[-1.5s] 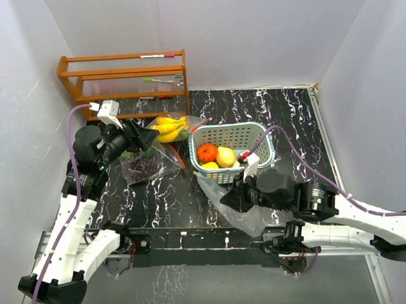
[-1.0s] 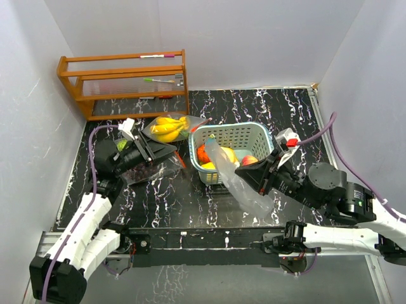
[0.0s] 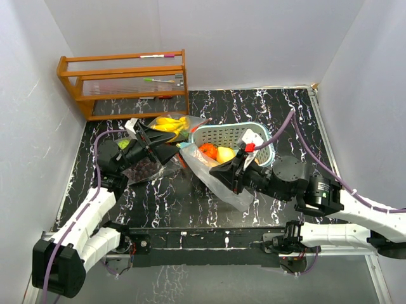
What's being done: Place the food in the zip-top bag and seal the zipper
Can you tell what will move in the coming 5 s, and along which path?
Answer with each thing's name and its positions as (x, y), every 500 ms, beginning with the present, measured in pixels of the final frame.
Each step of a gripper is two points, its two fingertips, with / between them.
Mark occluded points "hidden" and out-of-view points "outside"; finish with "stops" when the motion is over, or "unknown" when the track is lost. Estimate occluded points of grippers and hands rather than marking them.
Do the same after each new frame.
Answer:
clear zip-top bag with blue zipper: (216, 178) (218, 175) (220, 173) (222, 171) (220, 170) (221, 170) (223, 172) (224, 174) (217, 165) (186, 143) (160, 149)
robot's left gripper: (180, 147)/(176, 134) (183, 149)/(180, 139) (186, 156)/(184, 145) (188, 156)/(185, 144) (183, 144)/(184, 143) (182, 141)/(186, 146) (187, 142)/(188, 154) (195, 152)/(195, 155) (196, 144)/(196, 144) (155, 123)/(155, 123) (137, 135)/(137, 136)
robot's right gripper: (209, 171)/(210, 169) (207, 165)/(208, 164) (211, 155)/(212, 154) (219, 151)/(220, 150) (214, 153)/(216, 152) (217, 153)/(218, 151) (217, 153)/(218, 151) (217, 152)/(218, 150) (224, 149)/(232, 142) (232, 145)/(249, 136) (229, 148)/(247, 139)

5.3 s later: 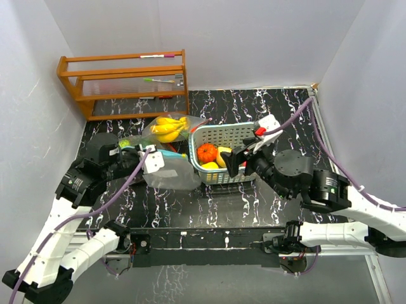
clear zip-top bag with blue zipper: (169, 170) (180, 185) (184, 194) (185, 194) (184, 191) (181, 186) (179, 188) (178, 193) (179, 193) (179, 192) (178, 178)
robot's left gripper: (155, 158)/(155, 159) (170, 176)/(170, 177) (172, 181)/(172, 182) (173, 179)/(173, 180) (174, 178)/(174, 179) (174, 178)/(174, 179) (171, 179)/(171, 179) (171, 182)/(171, 182) (172, 181)/(171, 182) (172, 179)/(172, 180) (169, 180)/(169, 181)
robot's right gripper: (221, 152)/(242, 140) (193, 160)/(210, 151) (179, 159)/(191, 152) (176, 178)/(185, 171) (174, 183)/(181, 178) (173, 185)/(175, 184) (179, 174)/(181, 173) (177, 168)/(180, 167) (171, 173)/(178, 169) (171, 176)/(174, 175) (186, 159)/(187, 158)

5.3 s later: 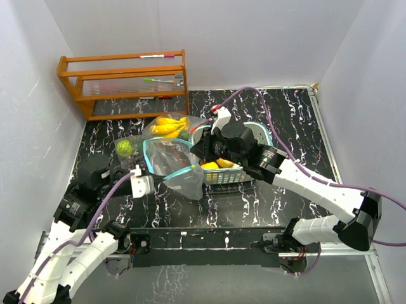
clear zip-top bag with blue zipper: (176, 166) (180, 162) (184, 157) (186, 155) (186, 154) (186, 155) (187, 156) (187, 157) (191, 164) (186, 158) (181, 165)
robot's left gripper: (166, 177)/(166, 178) (162, 147)/(174, 163) (160, 141)/(171, 142) (173, 154)/(180, 139) (173, 159)/(177, 144) (174, 156)/(179, 143) (174, 149)/(179, 136) (176, 147)/(180, 140) (178, 146)/(179, 144) (177, 143)/(178, 143) (161, 154)/(162, 154)
robot's right gripper: (191, 149)/(193, 148) (196, 149)/(198, 149) (194, 148)/(195, 148) (190, 150)/(191, 149) (190, 149)/(191, 148) (190, 149)/(192, 149) (190, 151)/(191, 150) (189, 152)/(191, 151) (187, 155)/(188, 154) (190, 154)/(191, 153) (210, 148)/(212, 147)

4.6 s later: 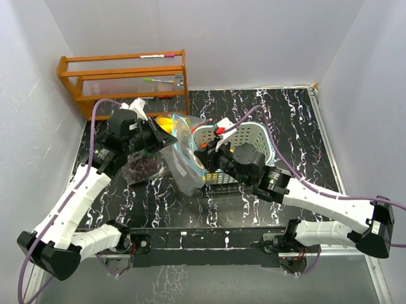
clear zip-top bag with blue zipper: (185, 156) (180, 168) (169, 170) (156, 166) (154, 161) (162, 162) (162, 162) (165, 163) (166, 162) stops
pale yellow pear: (226, 157) hidden hidden (226, 157) (226, 157) (225, 158) (226, 160) (227, 137) (207, 141) (185, 147) (175, 155)
robot's left gripper: (175, 139)/(176, 139) (157, 156)/(157, 156) (142, 157)/(143, 157) (140, 152)/(140, 152) (137, 147)/(138, 147) (145, 149)/(146, 149) (147, 147)/(147, 147) (150, 147)/(151, 147) (159, 145)/(160, 145) (162, 146)/(163, 146) (163, 146)/(163, 146)
robot's right gripper: (194, 151)/(196, 150) (213, 149)/(214, 149) (203, 156)/(211, 154) (201, 157)/(224, 148) (217, 151)/(240, 149) (214, 161)/(236, 159) (221, 162)/(236, 162) (219, 144)/(237, 142) (194, 149)/(204, 140) (168, 164)/(178, 156) (167, 160)/(181, 154)

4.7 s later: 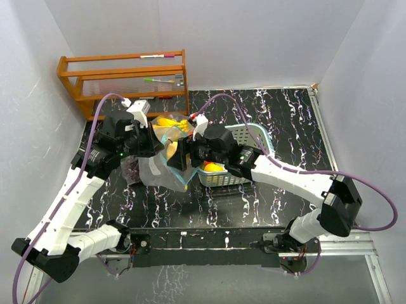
clear zip-top bag with blue zipper: (167, 161) (169, 162) (171, 162) (173, 162) (173, 164) (174, 165) (172, 167) (171, 168) (171, 168) (173, 169) (176, 169)
pale yellow pear: (176, 150) (175, 158) (174, 166) (173, 173) (170, 174) (166, 174) (162, 175) (161, 176) (161, 176) (164, 177) (167, 178)
bright yellow round fruit: (213, 170) (213, 170) (213, 170) (213, 170) (213, 171) (213, 171) (213, 173) (214, 171) (216, 166) (210, 157) (195, 151)
robot's left gripper: (162, 146)/(163, 146) (163, 147)/(164, 147) (163, 149)/(164, 149) (162, 150)/(162, 150) (163, 156)/(163, 156) (164, 158)/(164, 158) (154, 155)/(154, 155) (154, 156)/(155, 156) (155, 156)/(155, 156) (157, 157)/(158, 157) (160, 156)/(161, 156)
robot's right gripper: (168, 162)/(181, 155) (167, 160)/(187, 151) (178, 149)/(198, 140) (208, 154)/(232, 151) (202, 165)/(223, 159) (204, 157)/(224, 148) (209, 170)/(230, 165) (204, 184)/(224, 178) (207, 181)/(225, 175) (206, 156)/(223, 146) (187, 163)/(195, 149)

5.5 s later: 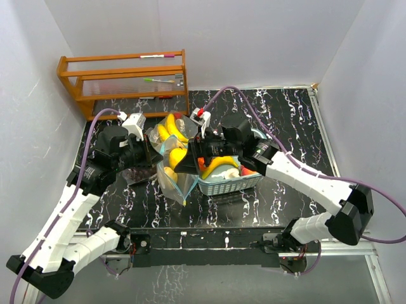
clear zip-top bag with blue zipper: (176, 170) (175, 171) (173, 171) (172, 169) (171, 168) (170, 173) stops
pale yellow pear: (167, 177) (165, 178) (162, 179) (160, 178) stops
bright yellow round fruit: (180, 158) (173, 175) (168, 188) (169, 185) (170, 183) (166, 187) stops
small orange pumpkin: (205, 162) (205, 162) (205, 162) (205, 162) (205, 162) (204, 162) (204, 162) (207, 165) (210, 167) stops
robot's left gripper: (161, 157)/(162, 157) (162, 157)/(162, 157) (161, 157)/(162, 157) (155, 152)/(156, 152) (153, 158)/(154, 158) (153, 159)/(153, 159) stops
robot's right gripper: (175, 168)/(183, 156) (175, 164)/(188, 152) (181, 156)/(198, 145) (202, 155)/(225, 152) (199, 153)/(219, 149) (204, 150)/(225, 149) (202, 156)/(224, 158) (198, 158)/(217, 160) (208, 156)/(223, 156) (205, 162)/(225, 160) (204, 174)/(223, 170)

